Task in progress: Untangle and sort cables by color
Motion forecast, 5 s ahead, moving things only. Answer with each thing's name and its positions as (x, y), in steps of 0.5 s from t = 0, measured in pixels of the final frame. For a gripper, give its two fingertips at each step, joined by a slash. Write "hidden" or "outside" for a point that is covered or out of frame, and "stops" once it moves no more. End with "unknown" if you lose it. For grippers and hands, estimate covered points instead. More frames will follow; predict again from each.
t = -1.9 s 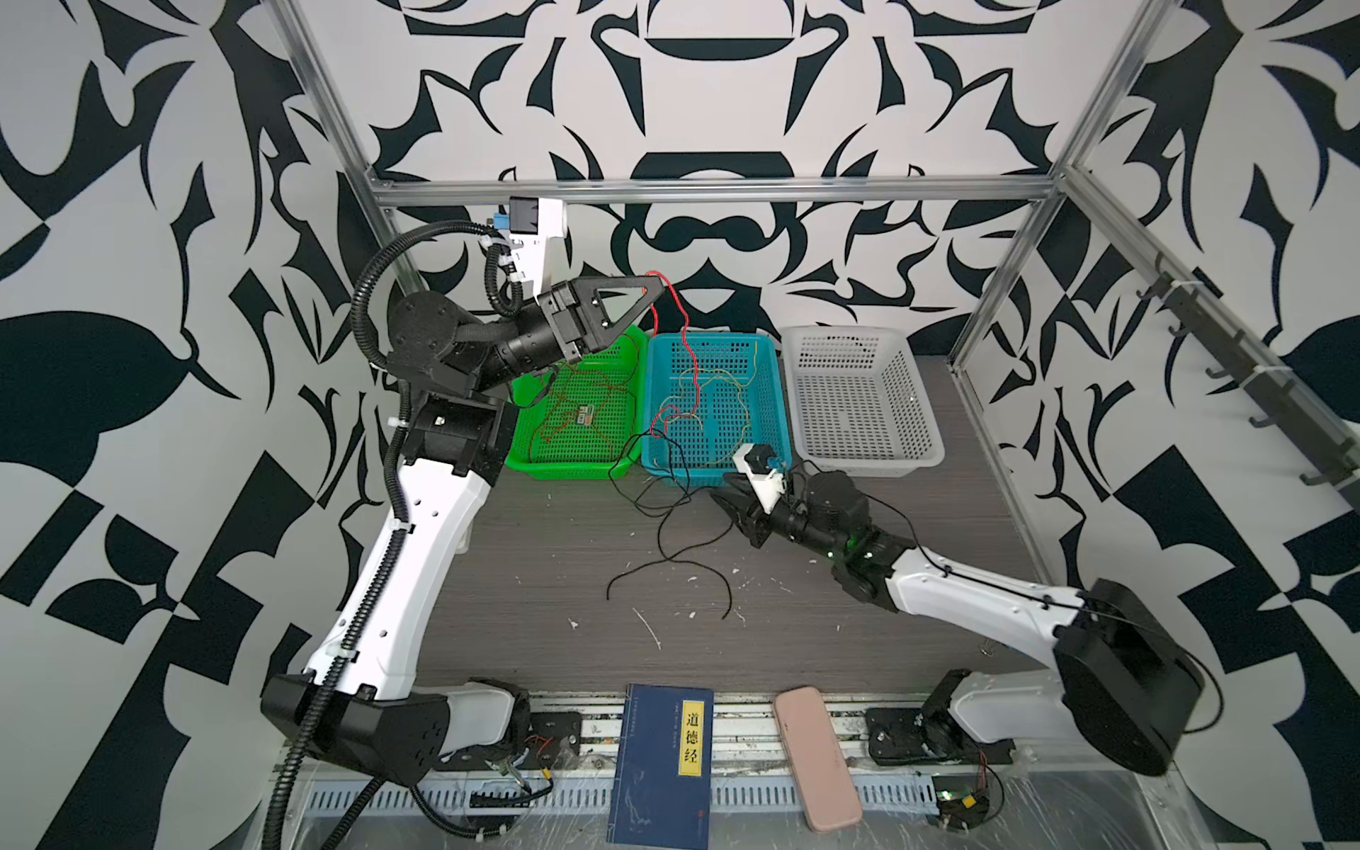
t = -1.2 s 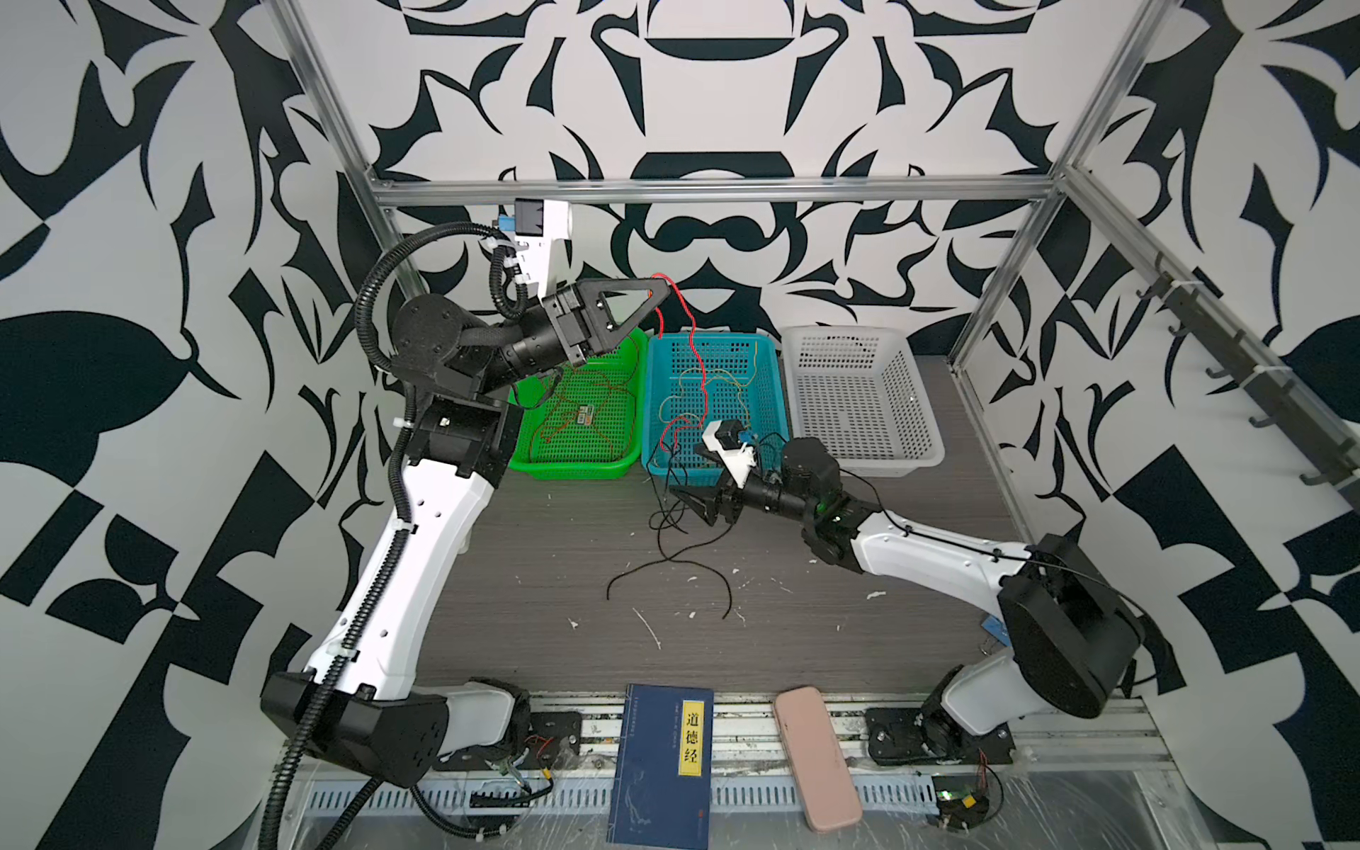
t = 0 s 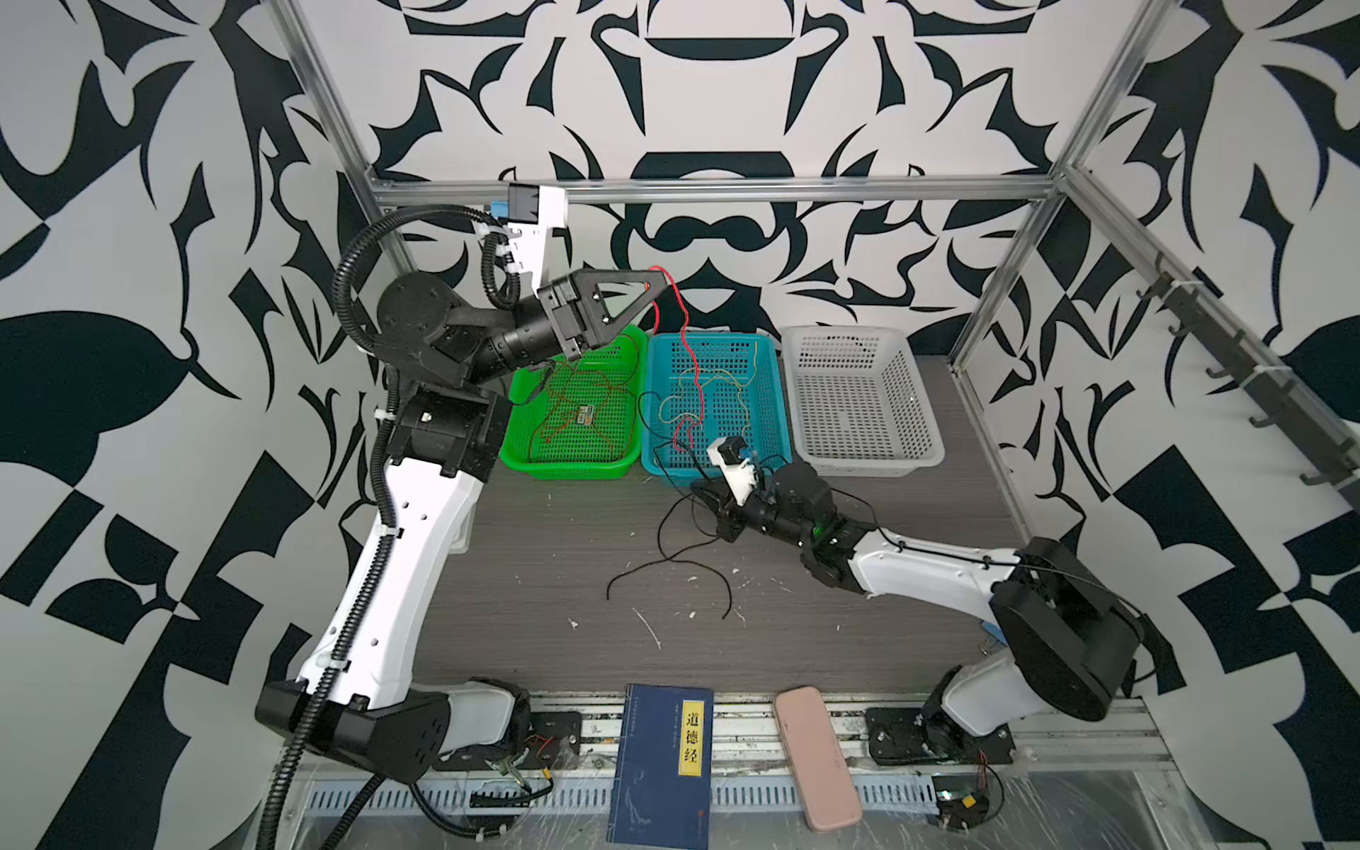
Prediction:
red cable: (686, 361) (669, 336) (661, 346) (606, 299) (572, 280) (579, 315) (585, 351) (589, 371) (591, 376) stops
thin black cable: (684, 457) (754, 480) (803, 491) (797, 511) (790, 528) (781, 537) (773, 546) (767, 549) (763, 546) (759, 543) (758, 526)
left gripper: (665, 274)/(665, 280) (608, 238)/(608, 244) (557, 242)/(557, 249) (519, 216)/(520, 222) (502, 209)/(504, 216) (529, 243)/(532, 251) (557, 277)/(559, 285) (596, 330)/(597, 339) (645, 399)/(645, 409) (695, 467)/(694, 479) (726, 488)/(724, 498)
right gripper: (691, 484)/(695, 491) (767, 499)/(771, 506) (818, 501)/(820, 510) (811, 508)/(813, 515) (802, 515)/(805, 521) (792, 522)/(795, 530) (782, 530)/(786, 538) (776, 531)/(779, 540) (771, 528)/(774, 535) (767, 524)/(769, 531) (763, 507)/(765, 514)

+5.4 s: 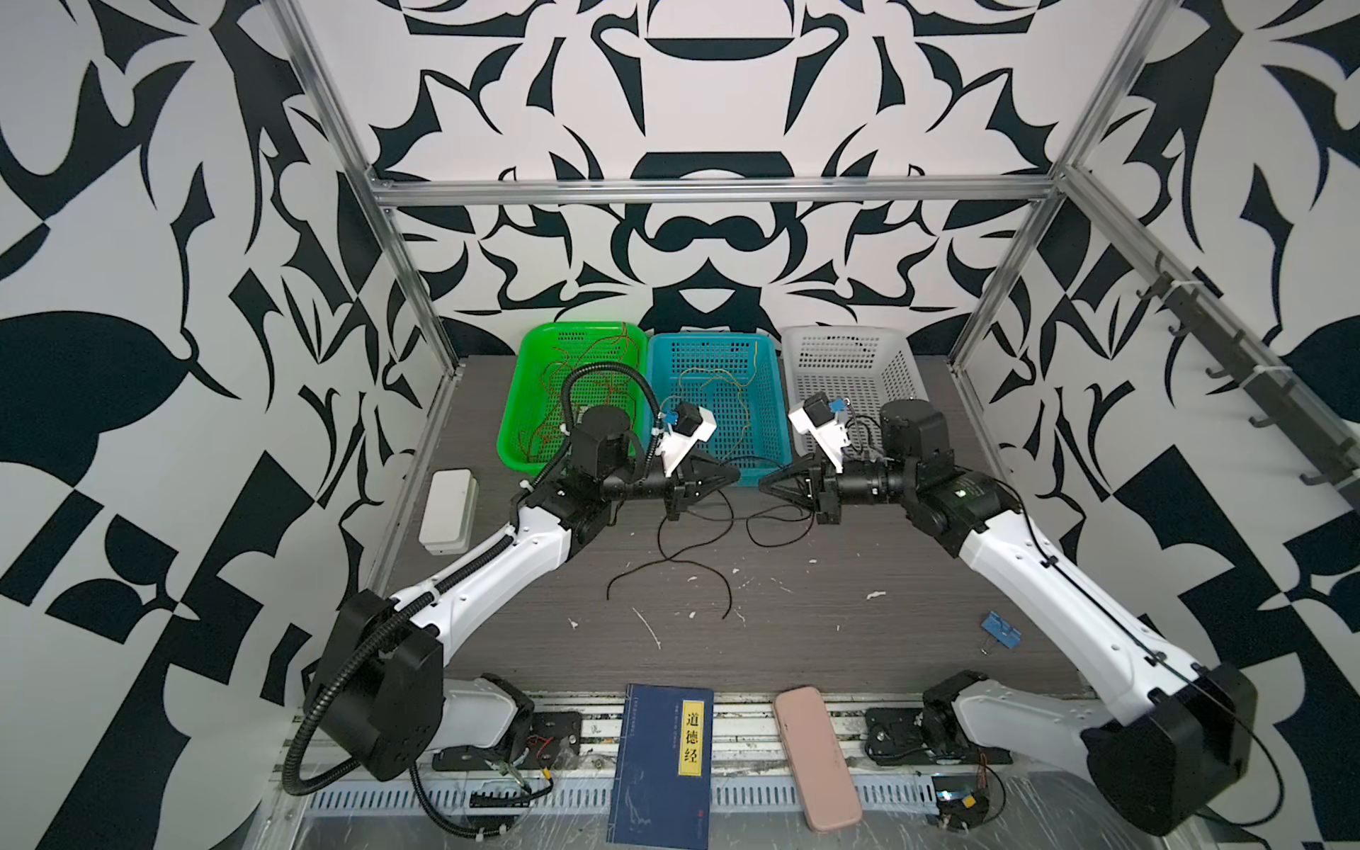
thin black cable: (761, 499) (759, 487) (757, 475) (749, 462) (748, 467) (746, 466) (743, 457) (737, 453) (761, 457) (810, 451) (786, 497)
left gripper: (737, 470)/(737, 476) (731, 448)/(731, 455) (725, 427)/(725, 433) (724, 420)/(724, 426) (725, 423)/(725, 429) (726, 423)/(726, 429) (729, 419)/(729, 425) (727, 419)/(727, 425) (720, 436)/(727, 451) (718, 436)/(733, 499) (801, 429)/(807, 487)
right gripper: (759, 480)/(761, 489) (763, 494)/(767, 504) (767, 509)/(773, 519) (772, 484)/(763, 507) (776, 464)/(763, 500) (765, 467)/(754, 501) (758, 468)/(752, 489) (757, 448)/(754, 457) (769, 427)/(769, 433) (844, 395)/(846, 402) (829, 419)/(831, 425)

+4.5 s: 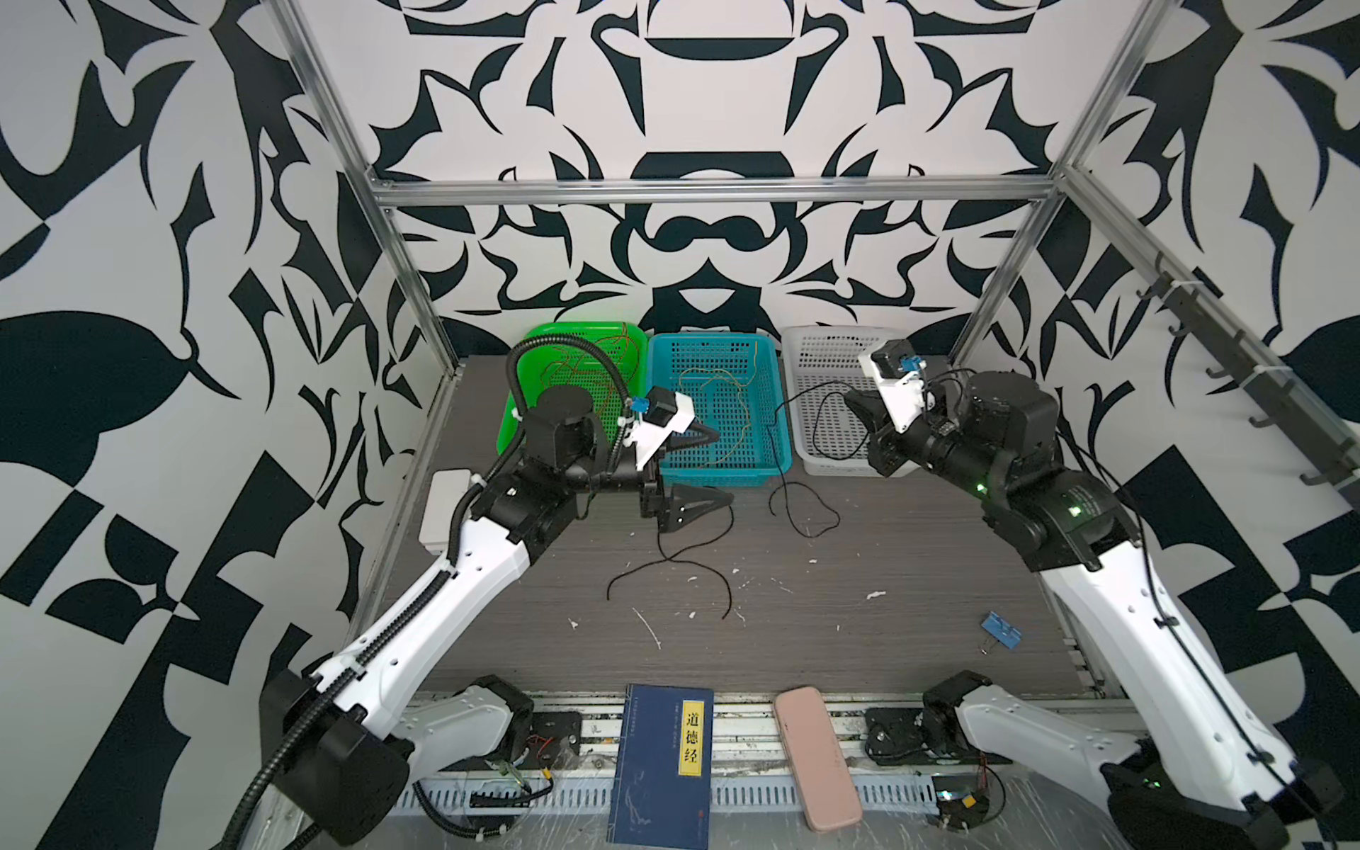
thin black cable: (810, 450) (786, 497) (789, 467) (788, 437) (795, 387) (819, 346) (827, 271) (833, 323) (842, 390) (834, 417) (830, 412)
left gripper: (718, 436)/(733, 499) (801, 429)/(808, 487) (772, 470)/(774, 491) (731, 480)/(731, 487) (690, 458)/(690, 465) (684, 433)/(684, 439) (723, 324)/(723, 331) (788, 298)/(788, 305) (847, 342)/(846, 349) (856, 386)/(852, 404) (856, 324)/(870, 343)
right gripper: (844, 395)/(846, 402) (829, 419)/(831, 425) (862, 382)/(864, 389) (897, 347)/(899, 354) (955, 295)/(957, 304) (1001, 263)/(1004, 274) (1036, 295)/(1038, 307) (943, 339)/(944, 357) (876, 374)/(877, 391) (884, 388)/(886, 403) (877, 356)/(876, 383)

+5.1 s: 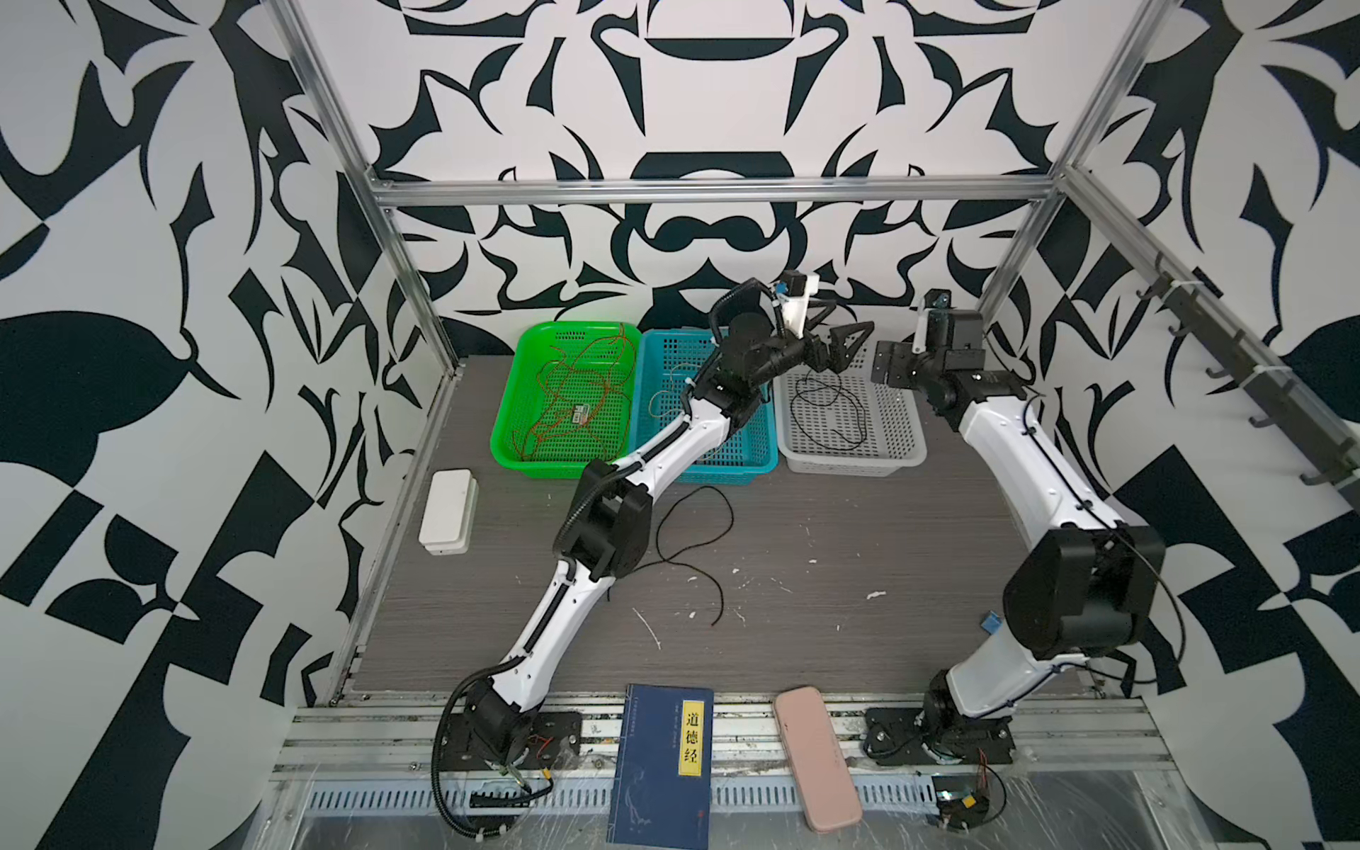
thick black cable: (680, 550) (680, 550) (680, 550) (680, 550) (680, 550) (680, 551) (680, 553) (687, 559) (701, 562) (707, 566) (732, 559)
left gripper: (856, 310)/(873, 329) (764, 351)/(803, 370) (633, 459)/(657, 451) (607, 485)/(622, 480) (615, 486)/(632, 478) (617, 485)/(634, 477) (619, 487)/(636, 478) (622, 487)/(640, 478) (625, 487)/(645, 478) (642, 490)/(659, 484) (694, 498)/(706, 501)
right gripper: (876, 348)/(873, 378) (835, 427)/(836, 458) (735, 520)/(743, 555) (702, 493)/(710, 528) (687, 492)/(704, 523) (691, 506)/(704, 527) (693, 522)/(701, 532) (710, 530)/(716, 537) (739, 521)/(744, 530) (747, 512)/(753, 520) (783, 502)/(787, 511)

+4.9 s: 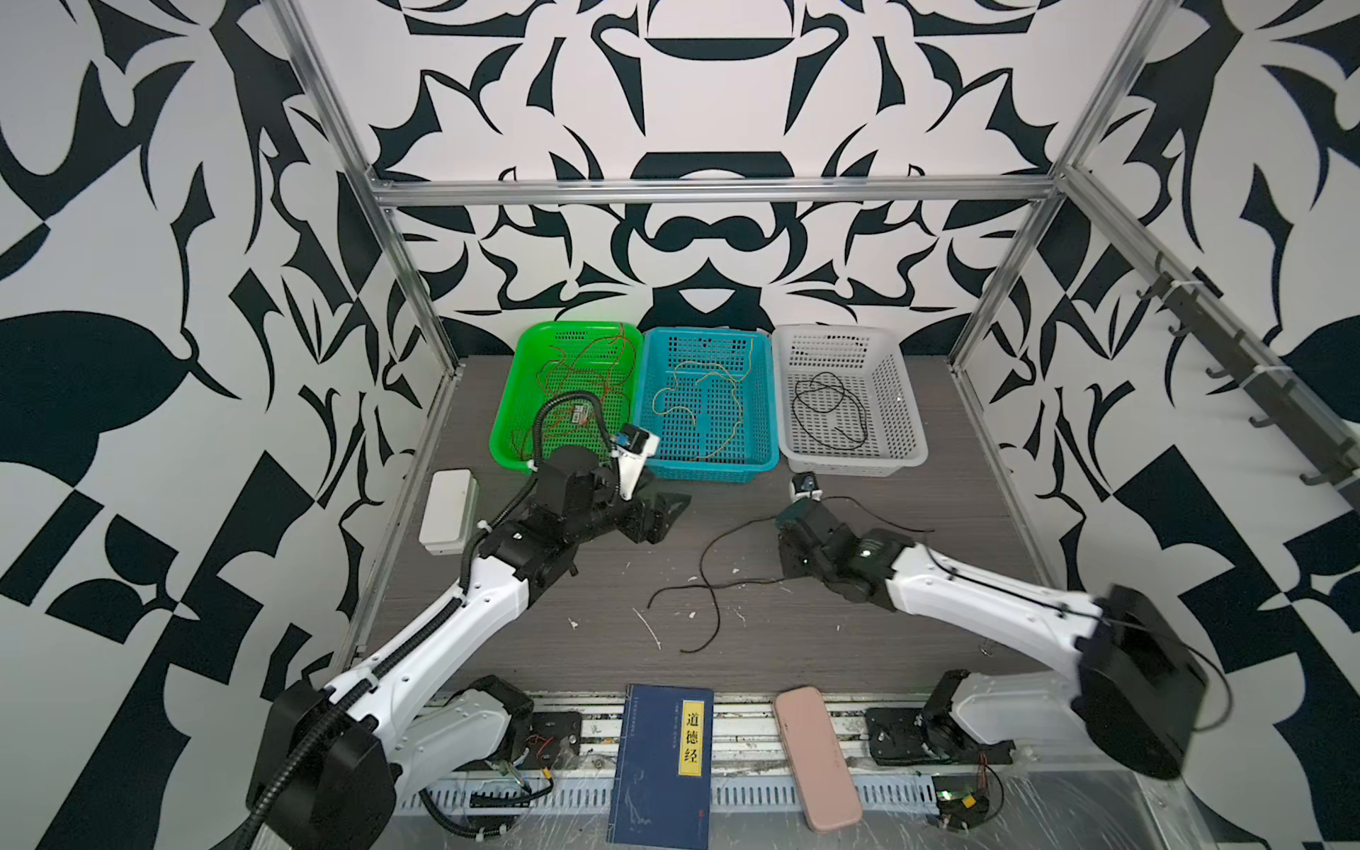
thick black cable: (727, 578) (754, 484) (778, 493) (814, 401) (835, 355) (829, 379) (825, 402) (831, 413) (836, 415) stops
left gripper: (678, 497)/(691, 499) (761, 501)/(767, 508) (801, 444)/(805, 450) (773, 480)/(785, 484) (744, 508)/(761, 508) (729, 513)/(746, 513) (722, 518)/(739, 517) (720, 519)/(737, 519) (716, 522)/(733, 521) (711, 524)/(728, 522) (623, 498)/(642, 490)
right gripper: (780, 516)/(784, 525) (795, 446)/(799, 455) (812, 429)/(816, 438) (853, 339)/(856, 351) (867, 283)/(869, 297) (831, 310)/(834, 323) (823, 351)/(828, 363) (836, 373)/(842, 387) (829, 369)/(834, 388) (822, 366)/(826, 389) (815, 456)/(830, 467)

